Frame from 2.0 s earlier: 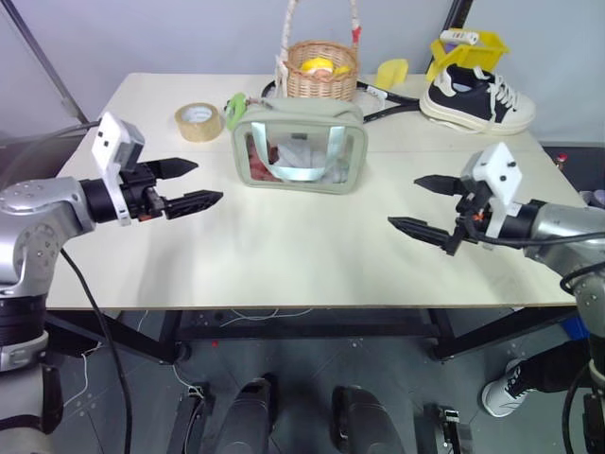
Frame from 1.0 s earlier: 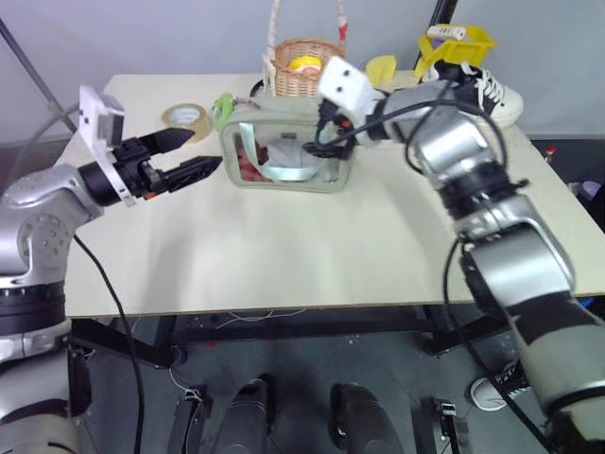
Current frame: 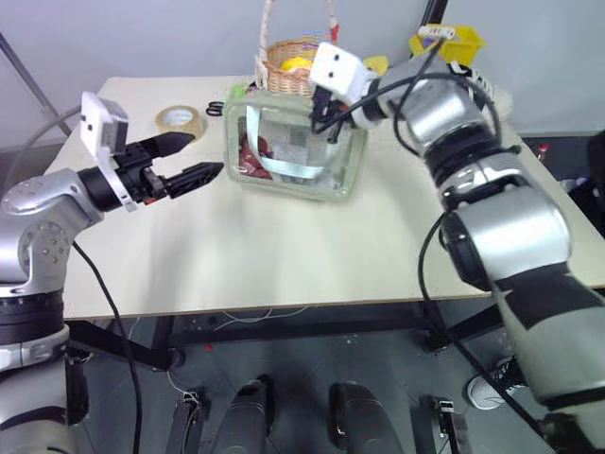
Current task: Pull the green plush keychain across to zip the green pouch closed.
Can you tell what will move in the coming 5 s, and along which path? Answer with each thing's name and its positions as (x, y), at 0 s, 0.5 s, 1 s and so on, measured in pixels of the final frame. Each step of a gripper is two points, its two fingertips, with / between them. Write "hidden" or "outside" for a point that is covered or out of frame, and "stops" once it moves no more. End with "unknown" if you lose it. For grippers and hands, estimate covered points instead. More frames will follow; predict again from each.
green pouch with clear window: (295, 147) (292, 188) (300, 204) (303, 210) (306, 217) stops
green plush keychain: (237, 96) (218, 155) (226, 166) (226, 175) (226, 184) (225, 185) (226, 181) (228, 177) (228, 179) (230, 178) (234, 178)
left gripper: (196, 137)/(224, 165) (193, 133)/(222, 159) (193, 132)/(221, 158) (195, 135)/(222, 161) (198, 137)/(224, 164) (196, 167)/(217, 196) (219, 176)/(234, 204) (216, 180)/(221, 191) (213, 173)/(220, 184) (215, 170)/(227, 183) (230, 181)/(235, 189)
right gripper: (313, 106)/(311, 115) (315, 159)/(312, 168) (330, 167)/(326, 183) (355, 167)/(350, 197) (379, 167)/(373, 211) (385, 196)/(380, 205) (385, 196)/(380, 205) (384, 200)/(379, 208) stops

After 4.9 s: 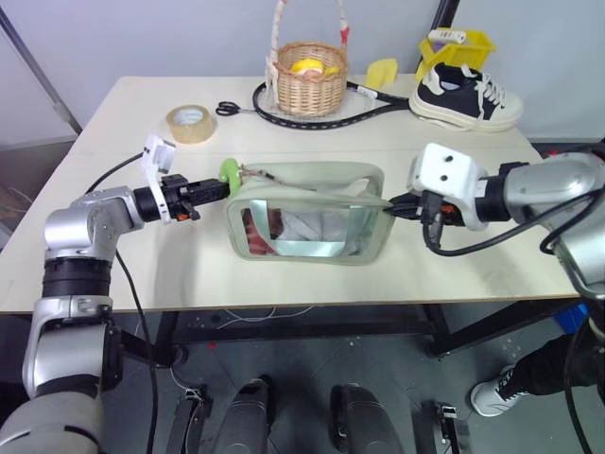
green plush keychain: (230, 178) (252, 180) (274, 183) (281, 181) (281, 182) (281, 182) (337, 171) (394, 161) (447, 174) (433, 198) (418, 222)
left gripper: (226, 183)/(231, 190) (244, 175)/(252, 186) (263, 168)/(274, 181) (253, 166)/(271, 185) (244, 188)/(255, 200) (236, 204)/(242, 212) (238, 205)/(243, 212) (239, 205)/(245, 212) (243, 206)/(249, 213) (244, 209)/(250, 215) (245, 212)/(251, 217)
right gripper: (388, 201)/(383, 210) (386, 202)/(381, 211) (384, 203)/(380, 212) (384, 204)/(379, 213) (383, 205)/(378, 214) (383, 203)/(375, 228) (405, 183)/(399, 202) (427, 163)/(423, 175) (452, 168)/(449, 176) (435, 195)/(432, 202) (418, 221)/(414, 228)

